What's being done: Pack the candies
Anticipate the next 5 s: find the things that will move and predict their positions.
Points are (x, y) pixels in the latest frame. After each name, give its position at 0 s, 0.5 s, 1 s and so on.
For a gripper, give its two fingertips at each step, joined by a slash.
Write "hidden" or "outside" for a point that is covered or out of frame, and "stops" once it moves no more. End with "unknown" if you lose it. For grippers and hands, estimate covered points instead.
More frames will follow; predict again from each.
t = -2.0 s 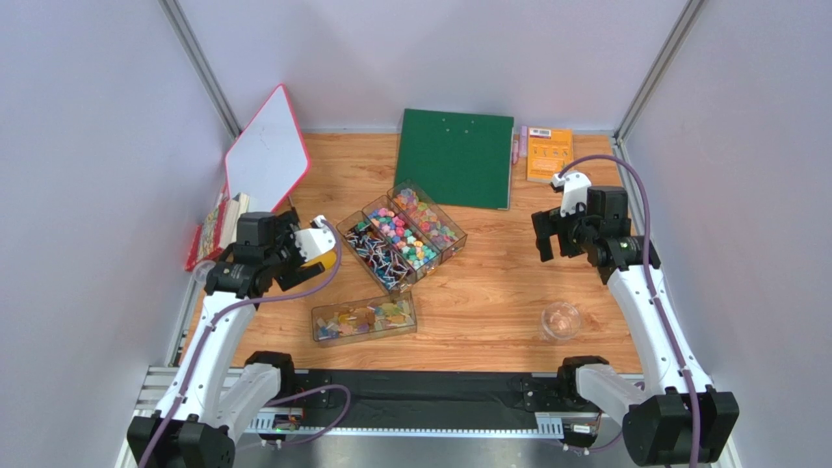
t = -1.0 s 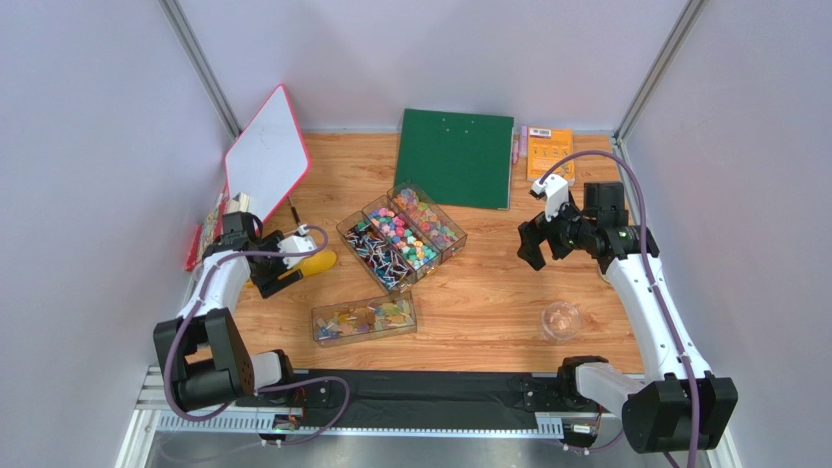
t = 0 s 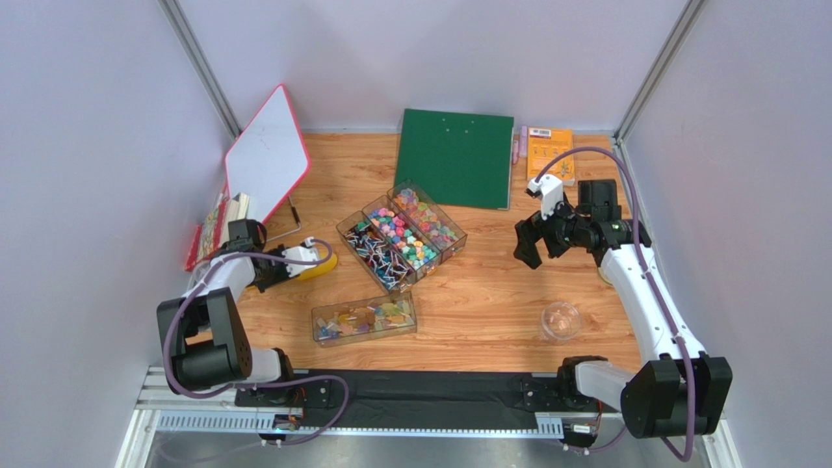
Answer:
yellow plastic scoop: (302, 270) (321, 267) (363, 252) (400, 234) (410, 203) (416, 99) (418, 96) (420, 89) (428, 94) (426, 98) (437, 103)
robot's left gripper: (275, 274)/(277, 282) (284, 271)/(285, 281) (350, 231)/(349, 239) (377, 245)/(376, 252) (388, 225)/(388, 232) (409, 126)/(411, 132) (413, 127)/(416, 132) (414, 120)/(417, 125) (421, 129)/(423, 134) (422, 131)/(424, 136) (407, 136)/(415, 157)
robot's right gripper: (516, 254)/(543, 233) (514, 255)/(540, 232) (463, 253)/(466, 225) (442, 236)/(442, 214) (445, 224)/(460, 200) (430, 191)/(446, 181) (412, 157)/(419, 138) (402, 171)/(410, 148) (397, 160)/(405, 140) (406, 147)/(407, 146) (440, 138)/(443, 133)

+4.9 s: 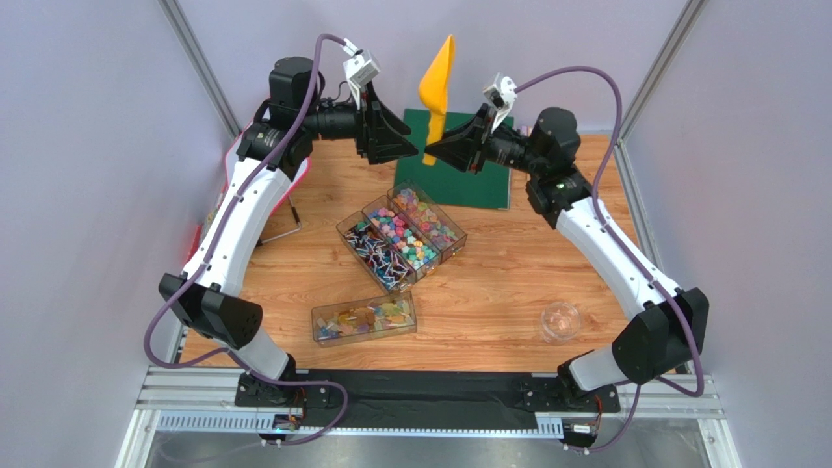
yellow plastic scoop: (437, 95) (439, 166) (439, 211) stops
robot's left gripper: (412, 131)/(419, 150) (372, 146)/(386, 173) (386, 176)/(399, 190) (394, 182)/(405, 192) (406, 194)/(407, 194) (403, 205)/(403, 205) stops
robot's right gripper: (429, 144)/(432, 139) (472, 201)/(475, 195) (485, 231)/(486, 225) (480, 222)/(481, 215) (479, 219)/(480, 212) (480, 227)/(499, 188) (471, 215)/(479, 178) (473, 242)/(472, 208) (471, 234)/(474, 204) (466, 229)/(469, 208) (467, 221)/(468, 212)

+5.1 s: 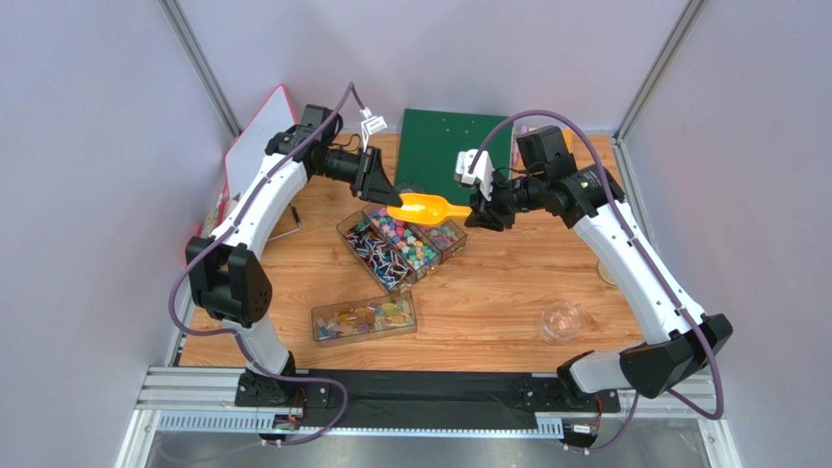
yellow plastic scoop: (434, 209) (500, 193) (502, 192) (503, 193) (505, 197) (509, 200) (519, 200) (543, 197) (554, 194) stops
clear bin of pastel wrapped candies: (364, 319) (364, 319) (364, 318) (359, 306) (365, 289) (374, 282) (384, 281) (397, 281) (402, 293) (403, 285) (416, 279)
clear bin of lollipops: (376, 252) (376, 252) (376, 252) (377, 252) (383, 254) (393, 254) (403, 253) (410, 250) (412, 250) (413, 249) (423, 247)
clear bin of bright multicoloured candies: (402, 237) (402, 237) (402, 237) (402, 237) (408, 237) (417, 236) (424, 233) (428, 228) (430, 226) (430, 224) (432, 219)
clear bin of translucent gummies: (428, 220) (428, 220) (428, 220) (428, 220) (434, 219) (443, 217) (449, 214) (444, 206) (442, 201) (442, 199) (439, 192)
robot's left gripper: (399, 200)/(402, 203) (366, 260)/(367, 266) (356, 304)/(356, 304) (348, 306)/(348, 306) (361, 276)/(361, 276) (390, 289)/(390, 289) (418, 293)/(418, 293) (444, 286)/(444, 286) (435, 297)/(435, 297) (441, 288)/(441, 289) (457, 277)/(457, 280)
robot's right gripper: (469, 220)/(470, 212) (520, 210)/(525, 205) (522, 211)/(528, 205) (523, 213)/(528, 208) (522, 217)/(527, 212) (529, 220)/(535, 215) (536, 222)/(542, 217) (560, 219)/(567, 215) (567, 214)/(574, 211) (567, 216)/(574, 213) (567, 221)/(575, 217)

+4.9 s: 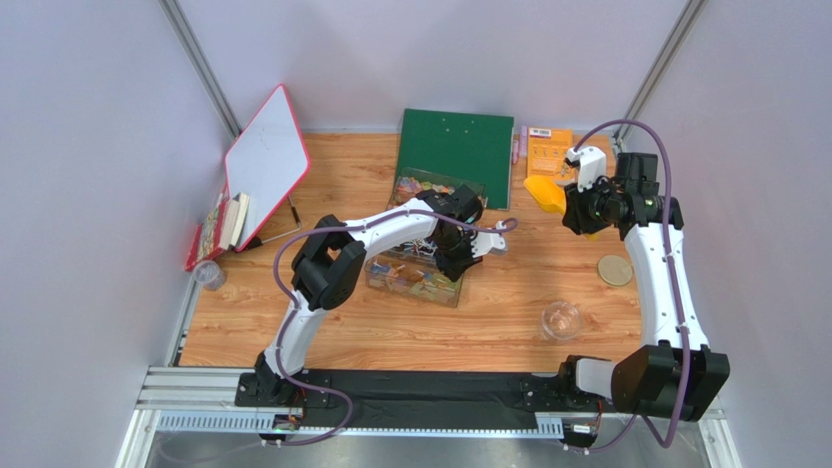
yellow plastic scoop: (555, 200) (568, 198) (590, 198) (610, 200) (614, 200) (611, 208) (603, 209) (592, 206) (569, 222) (561, 219) (509, 215)
clear round plastic jar: (562, 321) (562, 321) (562, 321) (562, 321) (559, 324) (545, 330) (502, 333) (441, 334) (446, 332) stops
robot's left gripper: (456, 279)/(456, 281) (463, 269)/(464, 279) (483, 255)/(478, 275) (529, 291)/(528, 308) (548, 305)/(550, 321) (550, 308)/(550, 312) (480, 324)/(480, 324) (440, 316)/(440, 316) (454, 310)/(454, 314) (457, 269)/(459, 289) (372, 222)/(382, 236)
robot's right gripper: (567, 221)/(575, 218) (568, 221)/(575, 217) (599, 221)/(608, 219) (621, 231)/(631, 228) (622, 234)/(633, 232) (619, 244)/(630, 241) (616, 243)/(626, 240) (606, 237)/(616, 234) (584, 255)/(592, 251) (580, 250)/(588, 245) (516, 240)/(519, 232)

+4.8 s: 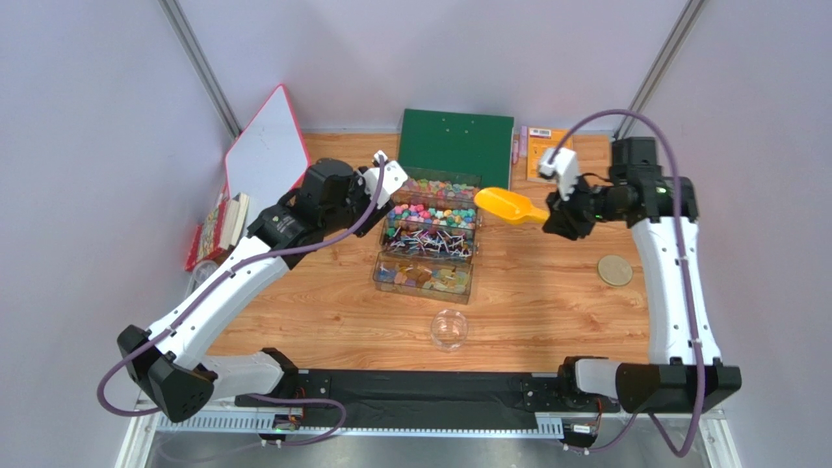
yellow plastic scoop: (521, 209) (480, 229) (479, 255) (477, 269) (471, 270) (464, 269) (455, 272) (448, 272) (443, 269) (444, 266) (442, 245)
robot's left gripper: (371, 199)/(383, 215) (364, 242)/(374, 252) (366, 251)/(375, 261) (364, 267)/(372, 275) (373, 268)/(381, 275) (370, 267)/(378, 274) (363, 287)/(371, 294) (352, 269)/(362, 276) (354, 274)/(364, 280) (357, 272)/(366, 279) (391, 240)/(391, 240)
robot's right gripper: (546, 227)/(551, 220) (503, 234)/(505, 226) (502, 261)/(503, 253) (501, 269)/(502, 261) (497, 269)/(498, 261) (497, 264)/(497, 255) (492, 263)/(490, 254) (488, 267)/(487, 259) (476, 269)/(476, 261) (479, 269)/(480, 261) (478, 252)/(480, 243)

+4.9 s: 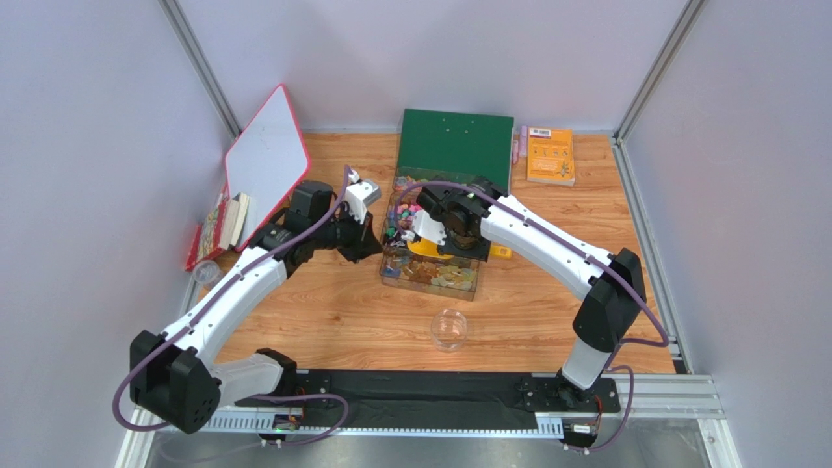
yellow plastic scoop: (446, 247) (431, 238) (433, 231) (449, 255) (462, 269) (464, 269) (456, 269) (446, 269) (440, 270) (436, 271) (429, 273)
robot's left gripper: (382, 250)/(382, 250) (403, 233)/(403, 233) (406, 233)/(406, 233) (366, 232)/(366, 232) (359, 268)/(359, 268) (369, 273)/(369, 273) (382, 282)/(382, 282) stops
robot's right gripper: (484, 255)/(486, 247) (462, 243)/(464, 235) (464, 237)/(465, 228) (471, 268)/(473, 261) (481, 269)/(484, 262) (486, 267)/(489, 260) (475, 268)/(477, 261) (471, 271)/(473, 264) (467, 275)/(470, 268) (459, 279)/(461, 272) (455, 281)/(457, 274)

